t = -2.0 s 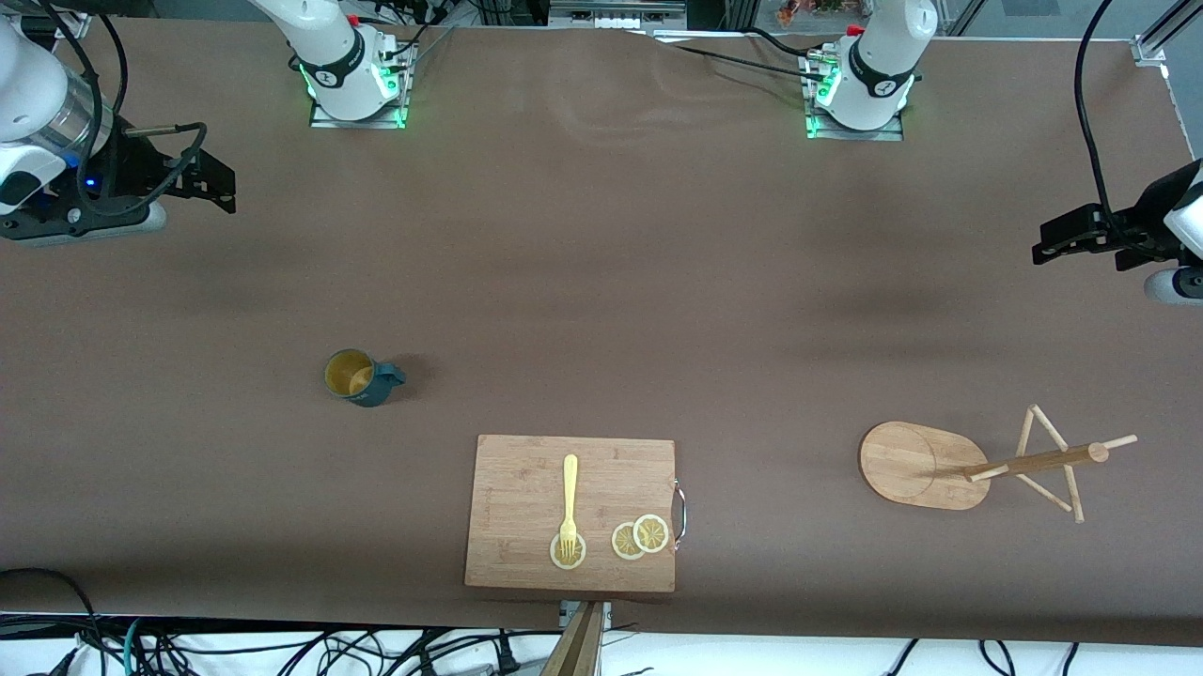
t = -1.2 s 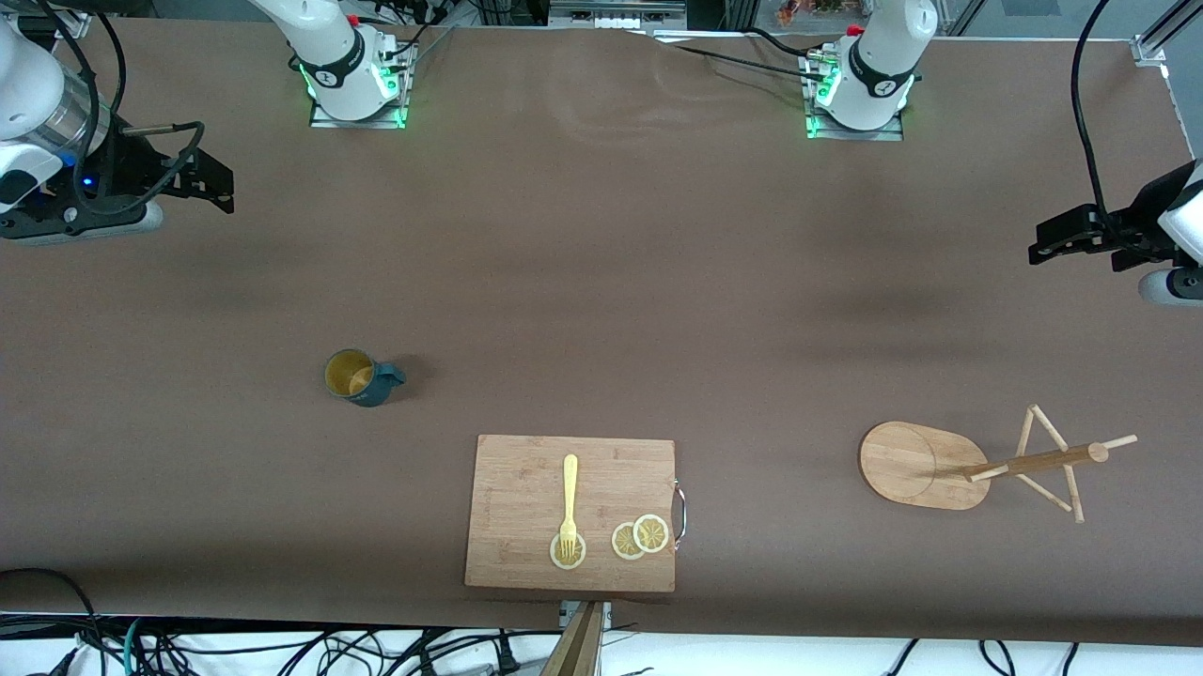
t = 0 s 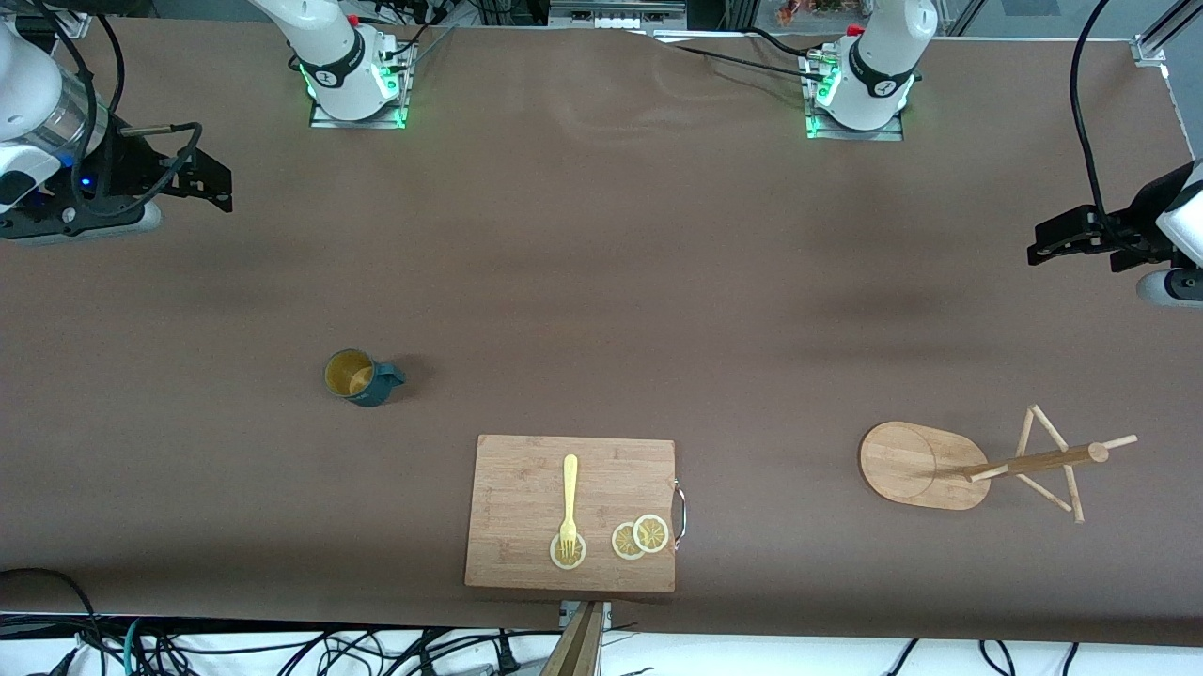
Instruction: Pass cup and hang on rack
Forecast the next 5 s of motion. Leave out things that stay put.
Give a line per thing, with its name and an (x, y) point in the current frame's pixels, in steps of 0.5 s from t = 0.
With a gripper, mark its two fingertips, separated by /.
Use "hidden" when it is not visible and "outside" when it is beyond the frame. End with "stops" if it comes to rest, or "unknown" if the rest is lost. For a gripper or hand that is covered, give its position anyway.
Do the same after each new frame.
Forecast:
teal mug with yellow interior: (361, 377) (361, 377) (361, 377) (361, 377) (361, 377) (361, 377) (363, 377) (373, 375) (428, 356) (540, 317) (645, 280)
robot's right gripper: (150, 216)/(226, 206) (151, 222)/(227, 213) (167, 253)/(240, 244) (221, 309)/(283, 298) (283, 371)/(337, 361) (307, 376)/(357, 366) (322, 379)/(360, 371) (341, 377)/(347, 376) (380, 371)/(383, 371) (505, 331)/(507, 330) (615, 275)/(618, 275)

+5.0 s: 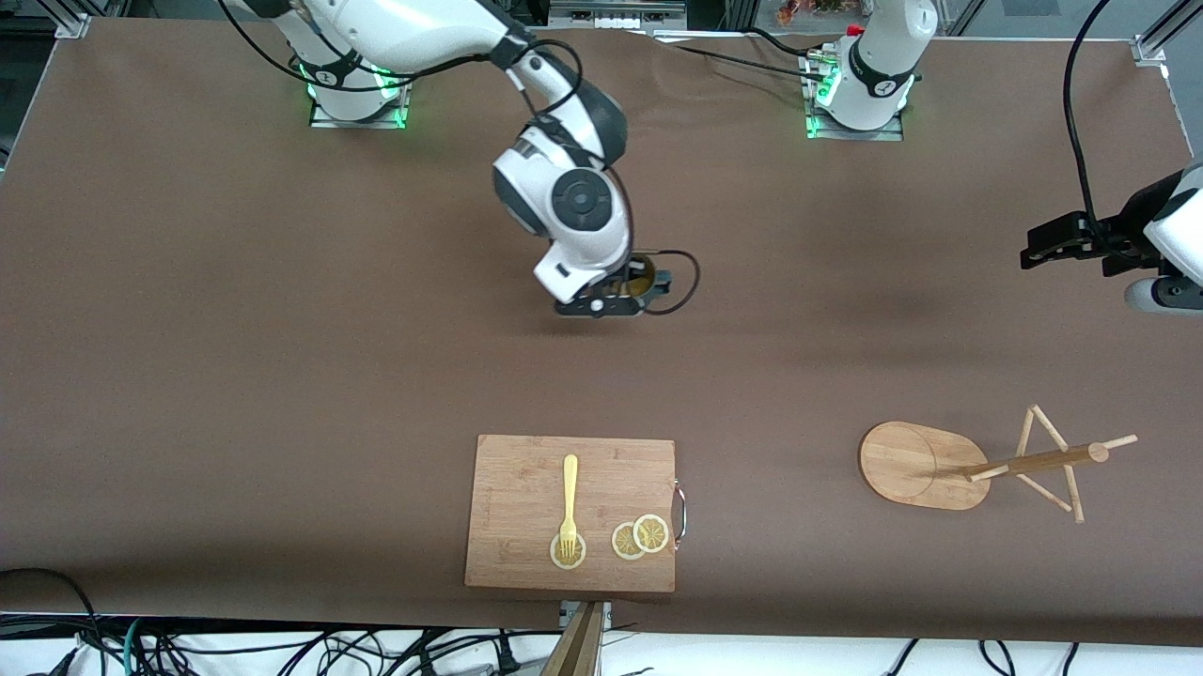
teal mug with yellow interior: (641, 282) (683, 258) stops
robot's left gripper: (1024, 260)/(1099, 266) (980, 257)/(1053, 268) (940, 244)/(1005, 268) (839, 228)/(888, 270) (814, 242)/(841, 293) (781, 259)/(796, 310) (765, 244)/(771, 295) (744, 237)/(751, 283) (728, 239)/(737, 285) (714, 240)/(724, 283) (706, 254)/(710, 273)
robot's right gripper: (608, 279)/(610, 279) (658, 248)/(661, 248) (668, 249)/(670, 249) (658, 251)/(684, 251) (599, 269)/(641, 273) (431, 288)/(496, 288) (264, 258)/(333, 248) (180, 245)/(249, 231) (148, 233)/(221, 220) stops

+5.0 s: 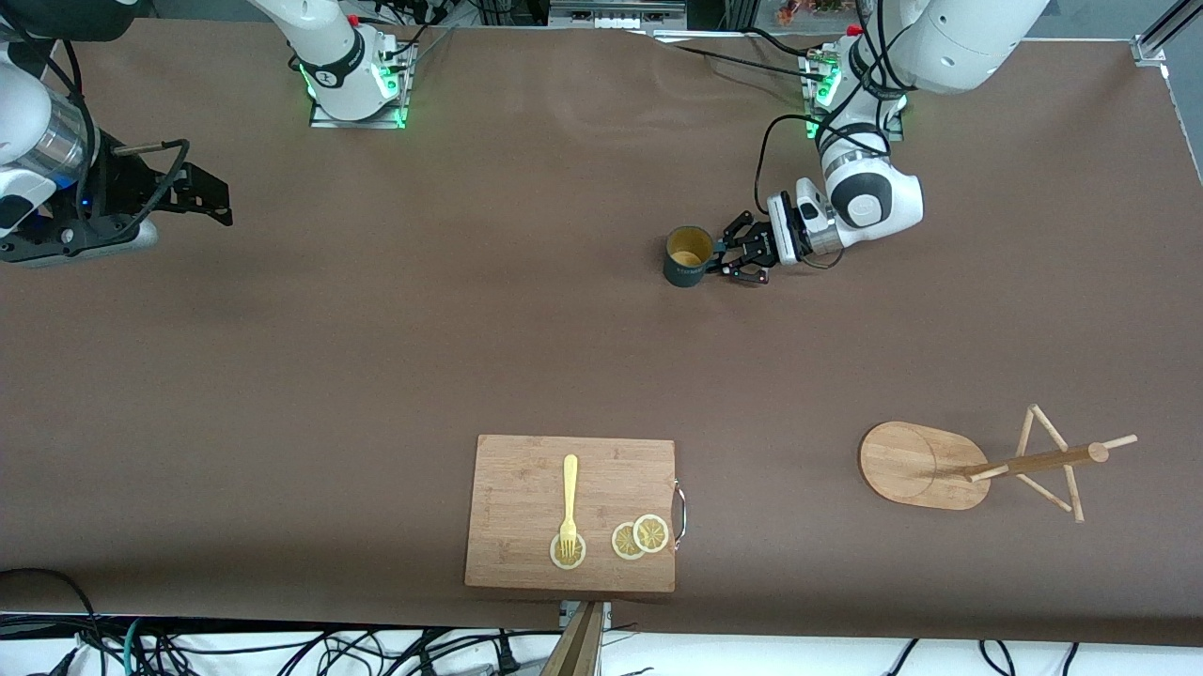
teal mug with yellow interior: (690, 255) (717, 283) (797, 285) (887, 290) (967, 322) (1004, 364) (1021, 401) (1024, 417) stops
robot's left gripper: (706, 255)/(710, 272) (722, 270)/(726, 280) (816, 263)/(818, 272) (893, 250)/(889, 256) (971, 279)/(961, 281) (1013, 322)/(1000, 322) (1025, 363)/(1012, 363) (1026, 379)/(1012, 379) (1032, 363)/(990, 366) (1011, 286)/(986, 291) (1013, 259)/(1027, 270)

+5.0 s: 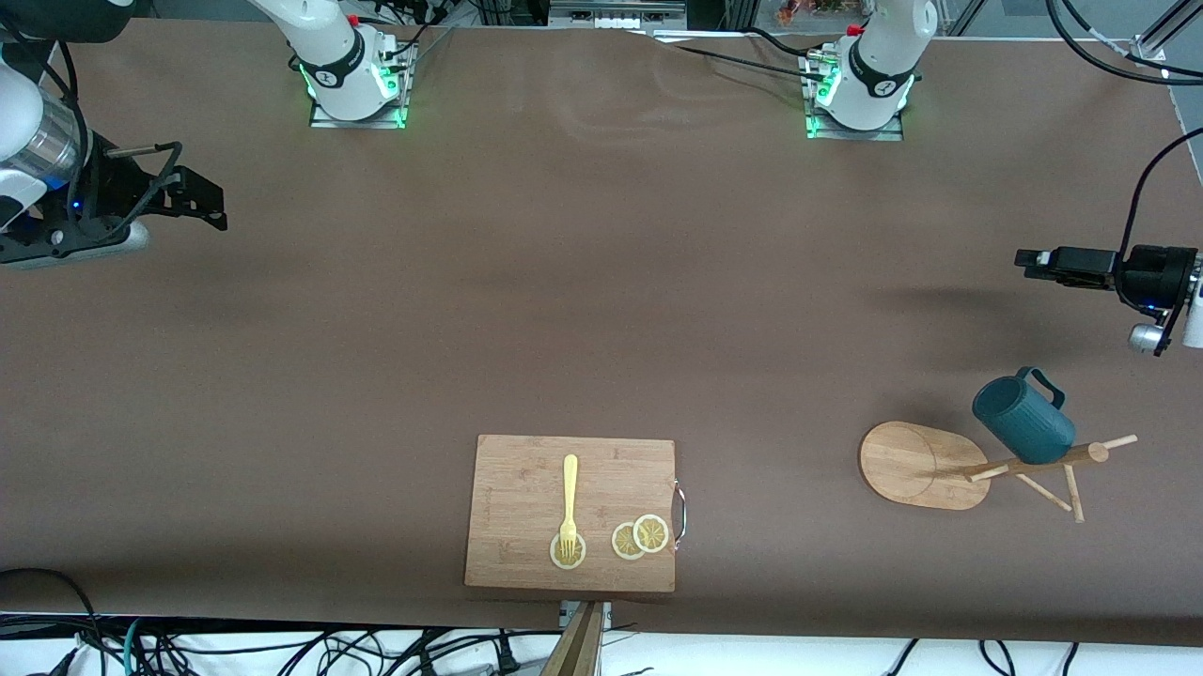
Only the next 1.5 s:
robot's left gripper: (1015, 257)/(1025, 268) (1005, 281)/(1058, 301) (1066, 277)/(1135, 299) (1049, 241)/(1123, 247)

